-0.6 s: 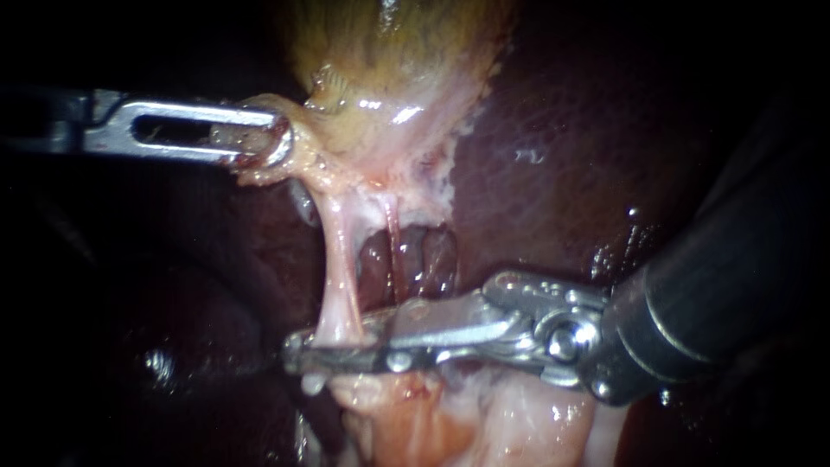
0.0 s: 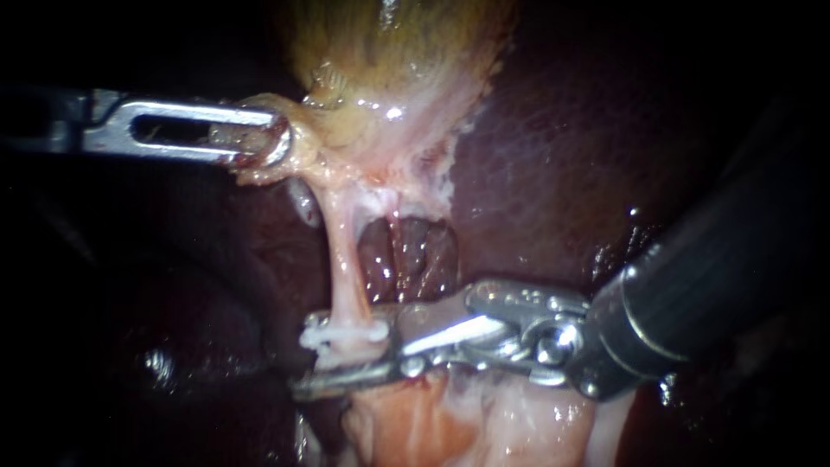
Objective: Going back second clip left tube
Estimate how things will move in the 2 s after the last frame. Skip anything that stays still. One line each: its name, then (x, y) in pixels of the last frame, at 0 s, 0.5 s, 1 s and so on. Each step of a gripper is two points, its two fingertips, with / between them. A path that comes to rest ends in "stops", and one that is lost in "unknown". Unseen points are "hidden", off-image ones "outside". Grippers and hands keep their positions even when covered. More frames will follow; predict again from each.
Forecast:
white surgical clip: (342, 335) (354, 304) (353, 304) (359, 305) (366, 307)
left gripper: (289, 140)/(281, 128) (288, 137)/(280, 126) (285, 137)/(277, 126) (314, 147)/(306, 135) (351, 160)/(344, 147)
right gripper: (309, 319)/(293, 389) (346, 249)/(336, 327) (469, 233)/(468, 316) (504, 226)/(504, 309) (516, 221)/(516, 304)

